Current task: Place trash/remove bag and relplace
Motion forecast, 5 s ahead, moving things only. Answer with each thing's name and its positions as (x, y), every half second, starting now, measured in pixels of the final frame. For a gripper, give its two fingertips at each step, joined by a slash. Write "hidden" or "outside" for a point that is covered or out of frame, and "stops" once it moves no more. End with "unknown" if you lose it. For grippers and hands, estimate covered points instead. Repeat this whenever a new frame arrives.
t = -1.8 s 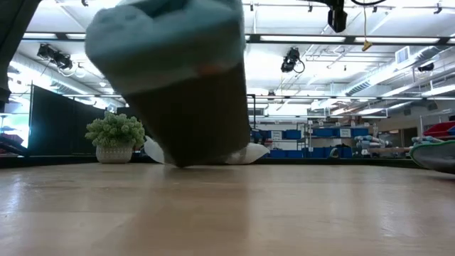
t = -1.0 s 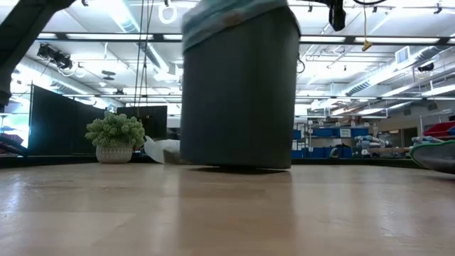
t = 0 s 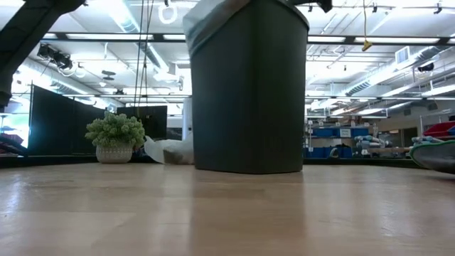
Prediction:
robot's left gripper: outside outside outside outside outside (263, 9)/(264, 8) (203, 22)/(204, 21) (199, 26)/(200, 26) (203, 19)/(204, 19) (197, 33)/(197, 32) (208, 43)/(208, 42)
robot's right gripper: outside/(283, 4) outside/(280, 6) outside (305, 6)/(305, 6) (312, 19)/(312, 19) (315, 38)/(315, 38) (305, 56)/(305, 56) (315, 49)/(317, 53) (315, 33)/(316, 40) (311, 7)/(312, 15) (279, 14)/(280, 21)

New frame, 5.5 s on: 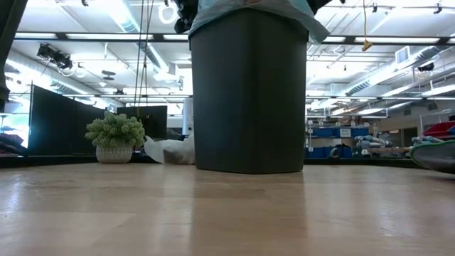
robot's left gripper: (211, 44)/(212, 43) (205, 47)/(206, 46) (201, 49)/(202, 49) (190, 51)/(191, 50) (206, 37)/(208, 36) (206, 20)/(204, 17) (218, 14)/(208, 18) (209, 30)/(200, 31) (198, 31)/(198, 31) (196, 9)/(196, 9) (197, 3)/(197, 3)
robot's right gripper: (257, 31)/(258, 38) (251, 36)/(251, 36) (243, 59)/(243, 59) (248, 64)/(248, 64) (244, 58)/(244, 58) stops

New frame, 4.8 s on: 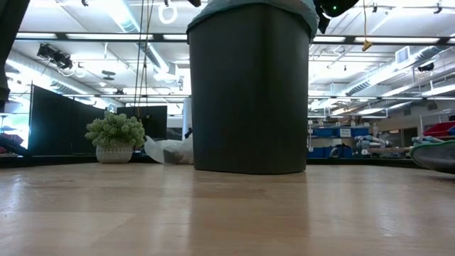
black trash bin: (250, 85) (249, 85) (248, 85) (247, 85) (244, 84) (243, 84) (243, 82) (243, 82) (244, 81) (253, 80) (263, 80)
light blue trash bag: (252, 21) (252, 21) (252, 21) (252, 20) (250, 18) (250, 17) (251, 15) (251, 15) (252, 12) (261, 8) (270, 6)
robot's left gripper: (197, 7)/(197, 7) outside (202, 0)/outside (214, 19)/(201, 14) (209, 27)/(199, 22) (205, 26)/(202, 24) (197, 2)/(196, 0) (188, 7)/(189, 5) (182, 17)/(183, 15) (179, 10)/(180, 9) (180, 4)/(181, 3)
robot's right gripper: (245, 58)/(245, 58) (245, 58)/(245, 58) (245, 58)/(245, 58) (246, 55)/(246, 55) (246, 55)/(246, 55) (247, 55)/(247, 55) (258, 47)/(258, 47) (261, 53)/(261, 53) (262, 59)/(262, 59) (280, 30)/(280, 30) (298, 10)/(298, 19)

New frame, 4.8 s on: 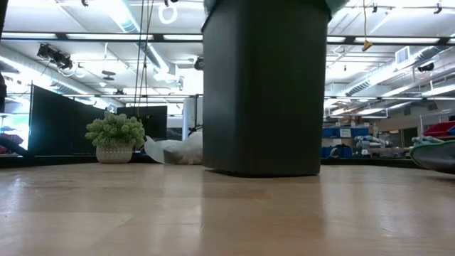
black trash bin: (264, 80) (261, 80) (261, 80) (296, 79) (304, 78) stops
light blue trash bag: (271, 6) (269, 6) (269, 7) (303, 4) (311, 3) stops
robot's left gripper: (175, 3)/(175, 3) (188, 9)/(193, 4) (189, 23)/(206, 13) (216, 37)/(234, 25) (234, 18)/(251, 2) (243, 27)/(260, 10) (246, 31)/(261, 16) (253, 28)/(253, 28) (256, 3)/(256, 3) outside (251, 3)/outside
robot's right gripper: (293, 12)/(293, 16) (283, 9)/(284, 20) (276, 5)/(278, 18) (287, 3)/(286, 17) (290, 3)/(289, 17) (290, 2)/(289, 17) (288, 0)/(288, 14) (288, 2)/(288, 12) outside/(289, 4) (288, 20)/(284, 32) (284, 36)/(283, 37)

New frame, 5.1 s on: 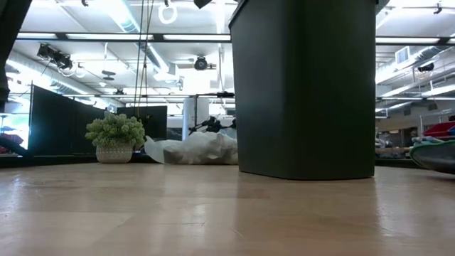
light blue trash bag: (310, 2) (307, 1) (307, 1) (307, 1) (307, 1) (307, 1) (307, 1) (304, 2) (301, 4) stops
robot's left gripper: (249, 5)/outside (249, 11)/(256, 4) (252, 16)/(267, 1) (267, 9)/outside (257, 14)/(257, 13) outside (256, 13)/outside (249, 15)/(256, 9) (234, 23)/(235, 23) (234, 24)/(234, 24) (237, 30)/(238, 29)
robot's right gripper: (285, 31)/(284, 32) (280, 15)/(280, 15) outside outside outside outside outside outside (276, 25)/(276, 25) (291, 46)/(291, 46) (305, 13)/(303, 21)

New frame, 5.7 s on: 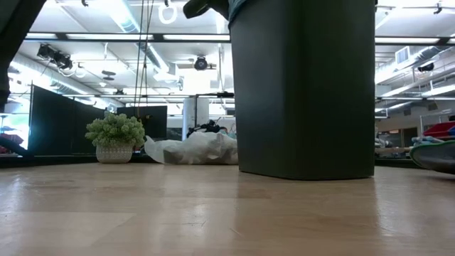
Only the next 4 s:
black trash bin: (304, 78) (298, 76) (301, 77) (304, 78) (304, 78) (305, 78) (307, 78) (311, 78) (315, 78)
light blue trash bag: (300, 5) (290, 5) (293, 5) (298, 5) (297, 6) (297, 6) (299, 7) (303, 9) (306, 11)
robot's left gripper: (240, 29)/(240, 29) (225, 36)/(225, 36) (237, 20)/(238, 20) (236, 17)/(236, 17) (230, 21)/(230, 21) (226, 23)/(226, 23) (229, 26)/(230, 26) (235, 49)/(235, 49) (239, 48)/(240, 48)
robot's right gripper: (291, 17)/(291, 31) (293, 31)/(293, 34) (298, 24)/(298, 26) (295, 4)/(295, 23) (288, 15)/(289, 29) (292, 31)/(292, 32) (295, 43)/(295, 43) (300, 50)/(300, 50) (309, 69)/(309, 69)

